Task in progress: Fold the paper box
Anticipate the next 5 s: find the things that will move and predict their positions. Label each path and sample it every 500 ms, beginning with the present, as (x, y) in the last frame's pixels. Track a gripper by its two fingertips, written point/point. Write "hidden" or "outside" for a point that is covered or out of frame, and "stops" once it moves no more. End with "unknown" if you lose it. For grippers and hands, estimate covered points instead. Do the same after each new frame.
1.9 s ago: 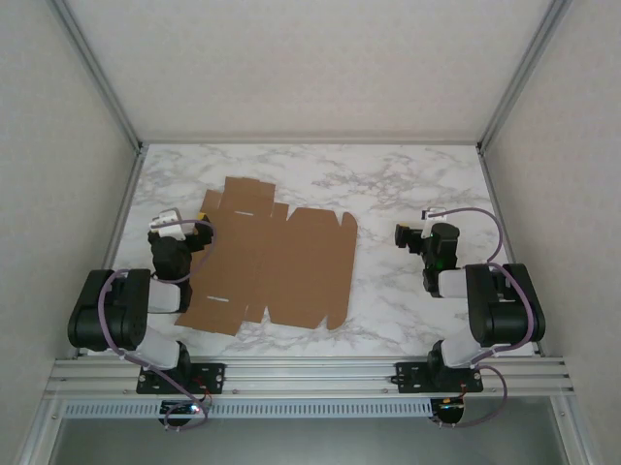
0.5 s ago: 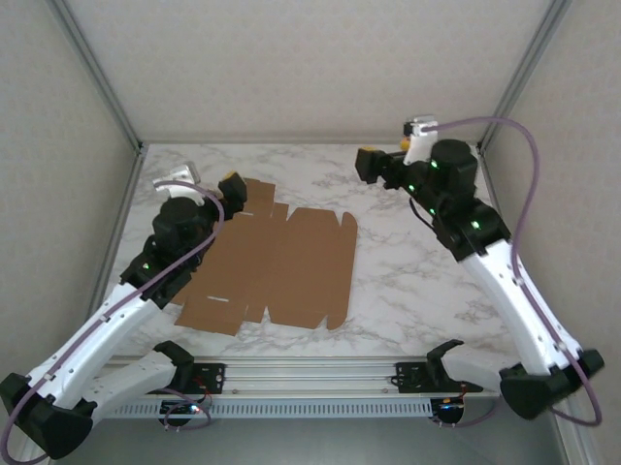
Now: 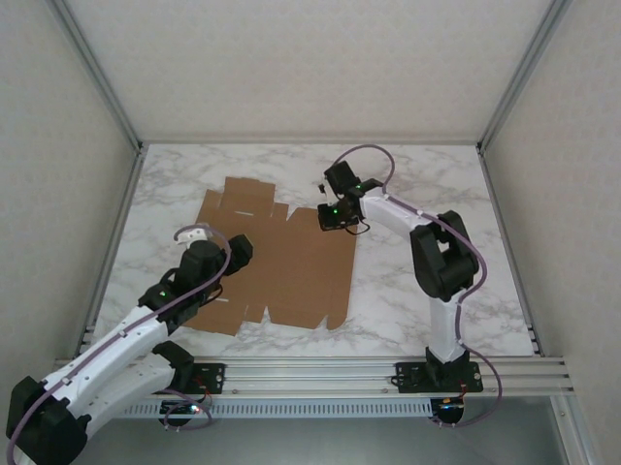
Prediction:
brown cardboard box blank: (269, 260) (272, 258) (320, 242) (315, 238) (307, 233) (299, 228) (299, 228) (301, 230) (298, 229) stops
robot's left gripper: (212, 254)/(241, 239) (224, 269)/(251, 252) (232, 258)/(259, 241) (272, 232)/(285, 225) (287, 223)/(289, 221) (287, 210)/(293, 207) (281, 223)/(287, 221) (268, 265)/(273, 263) (262, 262)/(267, 259) (259, 261)/(265, 258) (257, 260)/(263, 258)
robot's right gripper: (324, 224)/(327, 224) (319, 220)/(319, 220) (379, 237)/(379, 237) (374, 250)/(375, 250) (350, 274)/(350, 274) (304, 258)/(306, 258) (366, 166)/(382, 173) (369, 156)/(391, 170) (356, 174)/(372, 186) (344, 183)/(350, 187) (346, 184)/(354, 185)

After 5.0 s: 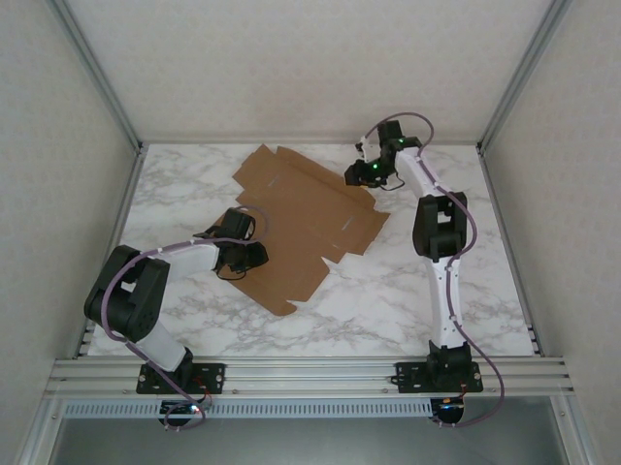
brown cardboard box blank: (295, 229) (295, 230) (293, 205) (288, 211) (285, 213) (290, 210) (294, 213) (295, 214) (300, 210) (300, 216) (299, 223)
robot's left gripper: (257, 260)/(263, 258) (256, 259)/(262, 256) (259, 216)/(272, 209) (293, 156)/(304, 141) (304, 157)/(313, 143) (309, 152)/(312, 147) (311, 167)/(311, 167) (312, 167)/(312, 166) (319, 170)/(319, 169) (325, 172)/(325, 172) (323, 175)/(323, 175)
robot's right gripper: (346, 184)/(354, 185) (351, 191)/(352, 191) (351, 166)/(351, 166) (341, 177)/(341, 177) (339, 175)/(339, 175) (338, 176)/(338, 176) (326, 186)/(345, 166) (338, 170)/(359, 165) (329, 182)/(346, 183) (334, 187)/(345, 189) (336, 187)/(352, 188)

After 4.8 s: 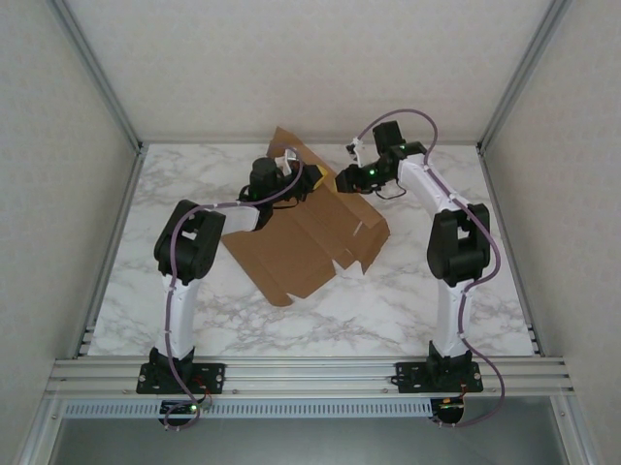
brown cardboard box blank: (301, 220) (295, 229) (290, 237) (284, 246) (287, 252) (289, 238) (292, 236) (294, 240) (289, 241) (285, 243) (283, 243)
robot's left gripper: (326, 173)/(326, 173) (306, 175)/(306, 175) (282, 182)/(282, 182) (275, 209)/(275, 209) (277, 222)/(277, 222) (275, 243)/(275, 243) (279, 242)/(279, 242) (280, 242)/(280, 242) (282, 193)/(282, 193) (280, 199)/(280, 198) (271, 191)/(271, 190)
robot's right gripper: (337, 189)/(344, 190) (354, 169)/(374, 170) (368, 191)/(383, 196) (367, 202)/(381, 206) (370, 201)/(385, 205) (344, 199)/(354, 201) (317, 209)/(325, 210) (317, 213)/(327, 213) (341, 172)/(361, 174) (349, 192)/(368, 195) (341, 188)/(357, 196)

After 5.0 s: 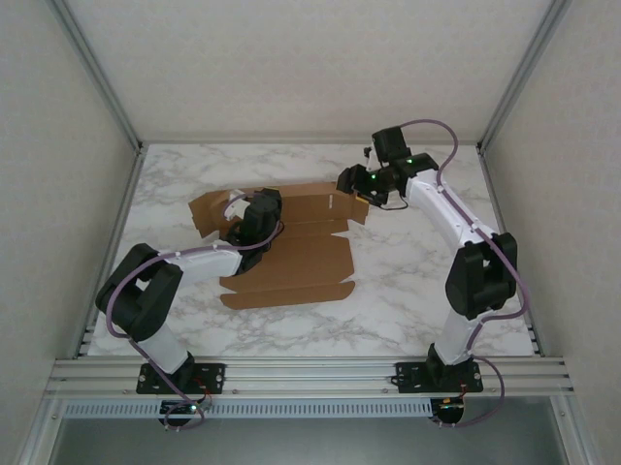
robot's right gripper: (341, 189)/(357, 196) (330, 177)/(348, 188) (317, 184)/(331, 197) (313, 188)/(316, 193) (318, 186)/(330, 200) (353, 200)/(356, 202) (350, 230)/(355, 232) (342, 231)/(354, 235) (343, 235)/(355, 238) (344, 243)/(356, 246) (336, 238)/(347, 241)

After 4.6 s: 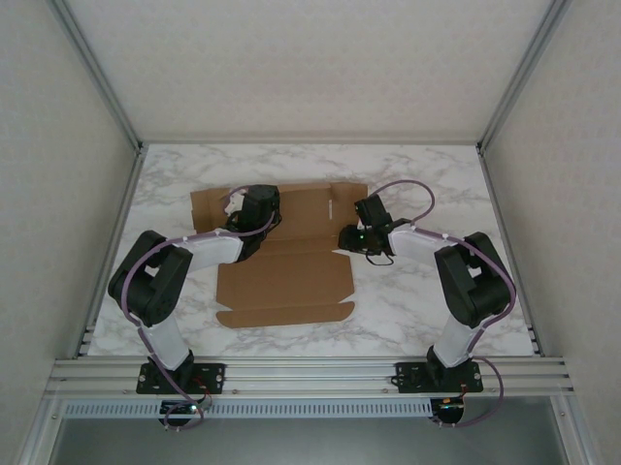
robot's right gripper: (344, 242)/(355, 244) (335, 238)/(346, 241) (321, 224)/(330, 229) (332, 228)/(342, 232) (336, 239)/(352, 243) (324, 230)/(337, 233) (317, 231)/(328, 233) (315, 232)/(326, 234) (336, 208)/(348, 207) (385, 202)/(395, 203) (368, 219)/(376, 216)

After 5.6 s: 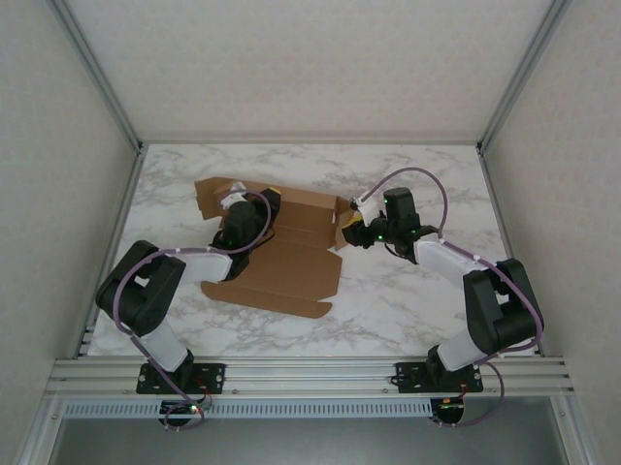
robot's right gripper: (342, 229)/(349, 223) (332, 233)/(338, 226) (333, 225)/(337, 219) (343, 224)/(345, 221) (333, 229)/(335, 226) (325, 229)/(328, 224) (362, 199)/(367, 195) (355, 224)/(361, 217) (338, 225)/(344, 217) (331, 222)/(341, 211) (333, 217)/(342, 209)

